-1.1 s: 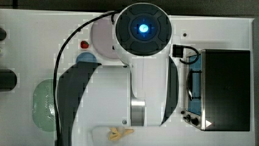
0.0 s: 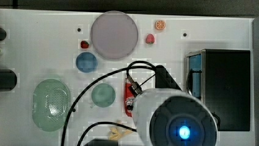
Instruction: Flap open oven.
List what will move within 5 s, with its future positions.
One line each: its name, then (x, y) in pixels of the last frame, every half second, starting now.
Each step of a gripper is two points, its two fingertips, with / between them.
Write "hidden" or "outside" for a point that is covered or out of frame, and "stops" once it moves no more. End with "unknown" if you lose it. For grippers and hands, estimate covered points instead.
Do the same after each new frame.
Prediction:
blue oven door with black handle: (194, 84) (194, 84) (194, 84) (194, 84) (194, 84) (194, 84) (194, 84) (189, 84) (183, 84) (176, 83) (172, 83)
gripper: (146, 106)/(140, 98) (157, 102)/(152, 95) (181, 93)/(174, 88) (199, 90)/(192, 88) (203, 93)/(196, 92) (200, 93)/(193, 91) (198, 89)/(191, 87) (189, 86)/(183, 86) (177, 83)/(171, 84) (162, 84)/(157, 84) (155, 88)/(151, 88)

